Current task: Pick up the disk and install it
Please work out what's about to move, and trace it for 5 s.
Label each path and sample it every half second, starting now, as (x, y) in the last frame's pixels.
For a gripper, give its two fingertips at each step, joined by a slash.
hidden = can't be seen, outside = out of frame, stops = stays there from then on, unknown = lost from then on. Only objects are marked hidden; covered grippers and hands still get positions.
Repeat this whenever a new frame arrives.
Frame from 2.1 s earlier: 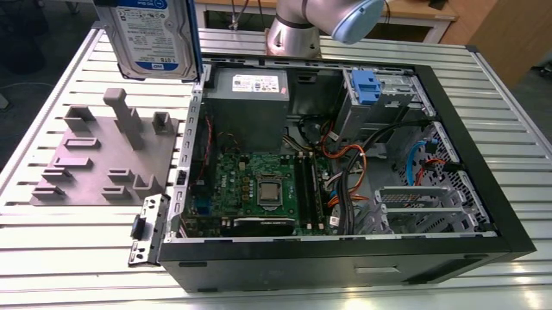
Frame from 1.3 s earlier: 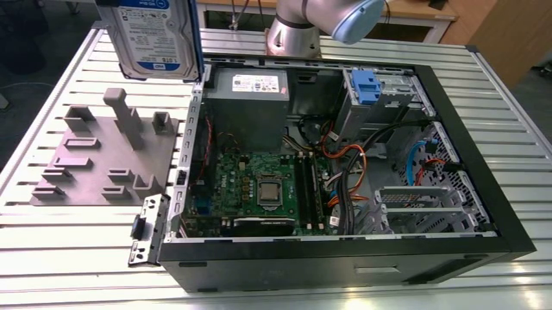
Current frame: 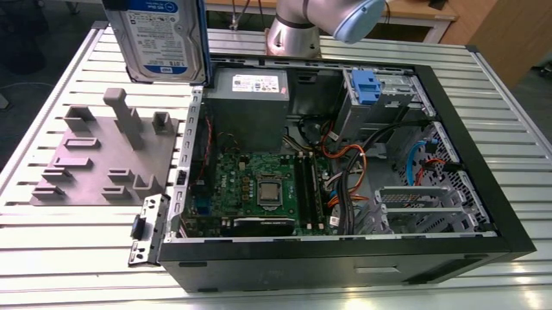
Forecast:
hard disk in blue caddy: (159, 32) (160, 33) (161, 34) (162, 34) (164, 34) (165, 34) (168, 35) (172, 36) (175, 38) (180, 39) (187, 40)
gripper: outside/(118, 7) outside/(117, 10) outside/(120, 10) outside/(122, 10) outside/(124, 10) outside/(125, 10) outside/(129, 10) outside/(134, 11) (142, 3)/(136, 15) (147, 6)/(141, 18) (155, 6)/(150, 18)

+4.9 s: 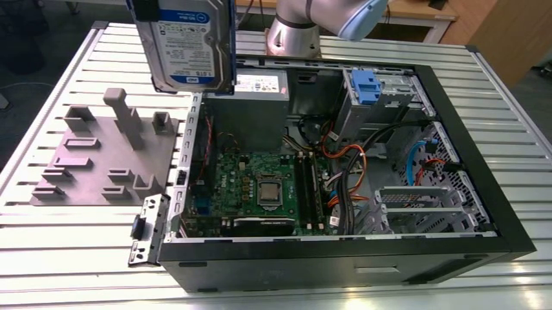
hard disk in blue caddy: (185, 40) (192, 40) (198, 40) (203, 40) (207, 40) (213, 40) (220, 40) (225, 41) (229, 41) stops
gripper: (154, 6)/(148, 18) (161, 7)/(156, 19) (167, 7)/(162, 19) (172, 7)/(167, 19) (176, 7)/(172, 19) (182, 8)/(178, 20) (190, 8)/(185, 20) (196, 9)/(193, 21) (200, 9)/(197, 21) stops

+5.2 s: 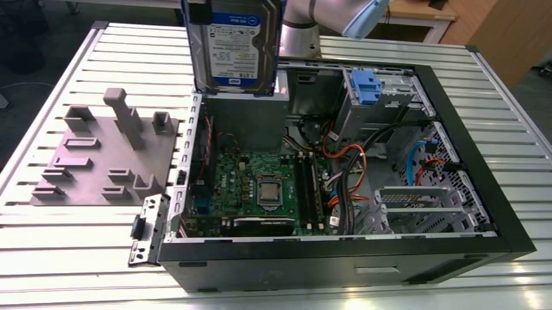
hard disk in blue caddy: (234, 41) (237, 41) (241, 41) (246, 42) (253, 42) (260, 42) (264, 44) (268, 45) (272, 46) (276, 47) (278, 48)
gripper: (204, 9)/(200, 21) (206, 9)/(203, 21) (210, 10)/(207, 22) (216, 10)/(213, 22) (221, 10)/(219, 22) (231, 11)/(230, 23) (241, 12)/(240, 24) (244, 15)/(242, 27) (244, 17)/(243, 29) stops

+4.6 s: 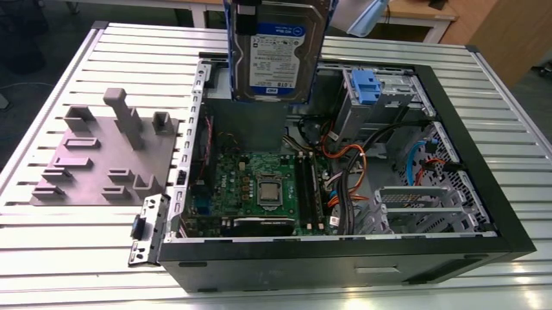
hard disk in blue caddy: (277, 47) (278, 48) (280, 49) (282, 49) (284, 50) (288, 50) (292, 51) (293, 53) (296, 54) (302, 54) (311, 55)
gripper: (246, 19)/(245, 32) (246, 20)/(245, 33) (246, 22)/(245, 35) (246, 23)/(245, 36) (253, 23)/(252, 36) (261, 24)/(260, 37) (261, 24)/(261, 37) (261, 26)/(261, 40) (262, 28)/(262, 41) (270, 29)/(270, 42) (283, 29)/(284, 43)

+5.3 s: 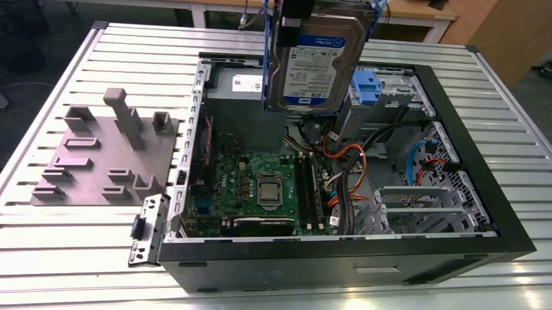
hard disk in blue caddy: (315, 55) (316, 61) (317, 66) (318, 69) (319, 72) (327, 73) (334, 73) (335, 73) (335, 74) (336, 76) (337, 80)
gripper: (284, 30)/(284, 43) (284, 33)/(285, 46) (284, 39)/(285, 54) (285, 43)/(286, 57) (285, 46)/(286, 61) (294, 47)/(295, 62) (301, 48)/(302, 63) (301, 48)/(303, 63) (301, 48)/(303, 63) (301, 49)/(303, 65) (302, 53)/(304, 69)

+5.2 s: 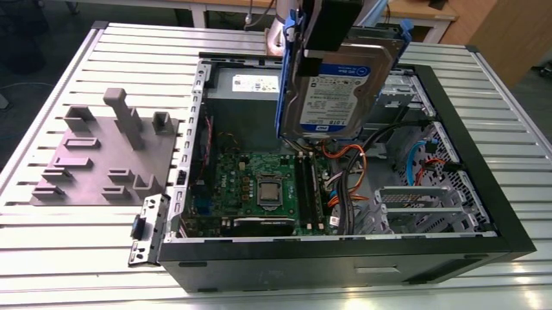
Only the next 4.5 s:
hard disk in blue caddy: (338, 82) (344, 83) (349, 83) (351, 83) (351, 83) (352, 84) (354, 92) (359, 100) (366, 103) (373, 105)
gripper: (302, 55)/(304, 71) (307, 56)/(310, 72) (315, 57)/(318, 73) (315, 57)/(318, 73) (315, 57)/(318, 73) (315, 57)/(318, 73) (317, 65)/(320, 82) (319, 73)/(323, 91) (330, 76)/(334, 94) (336, 79)/(340, 98)

